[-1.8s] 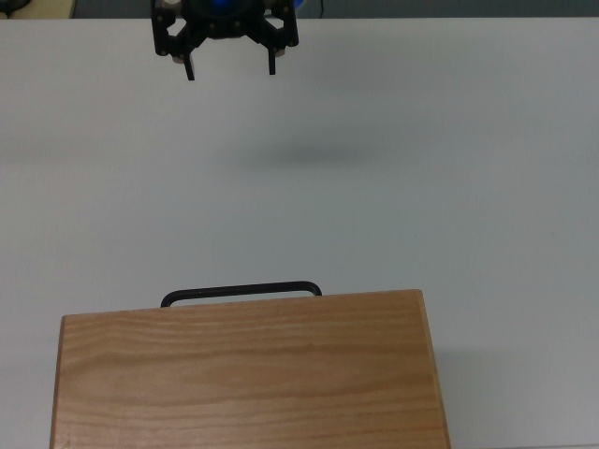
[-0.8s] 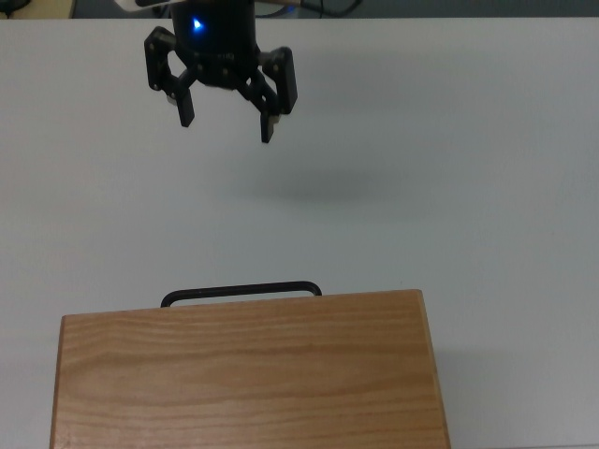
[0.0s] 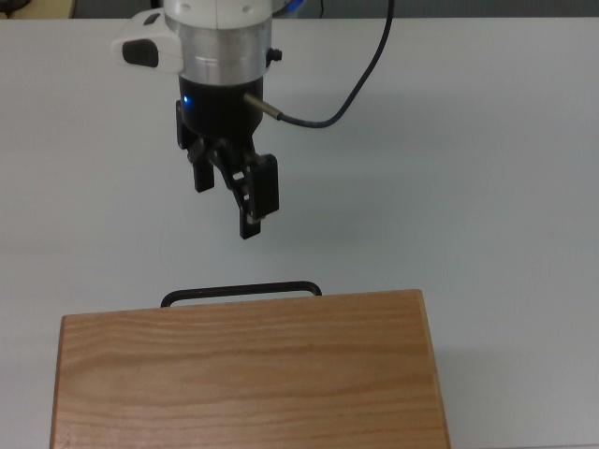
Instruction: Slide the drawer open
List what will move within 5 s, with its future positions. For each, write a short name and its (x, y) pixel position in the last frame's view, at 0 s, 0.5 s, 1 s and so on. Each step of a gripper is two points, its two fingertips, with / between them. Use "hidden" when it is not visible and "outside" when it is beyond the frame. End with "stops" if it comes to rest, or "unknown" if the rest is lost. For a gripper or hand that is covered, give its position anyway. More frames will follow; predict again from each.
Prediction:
wooden drawer with black handle: (251, 421) (251, 421) (251, 421) (251, 420) (250, 406) (249, 377) (246, 308) (244, 252) (243, 224) (242, 217) (242, 216)
gripper: (201, 190)/(242, 232) (196, 224)/(221, 271) (209, 237)/(219, 284) (223, 269)/(229, 305) (230, 294)/(231, 301) (227, 263)/(227, 268) (226, 202)/(227, 207) (226, 146)/(227, 150) (229, 113)/(230, 117) (225, 85)/(239, 112) (190, 57)/(229, 95)

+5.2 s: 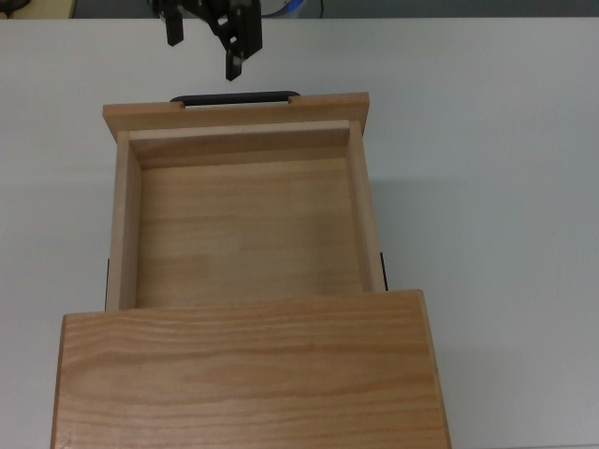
gripper: (174, 44)/(227, 77) (175, 15)/(243, 31) (174, 4)/(246, 7) (179, 3)/(250, 5) (178, 2)/(249, 4) stops

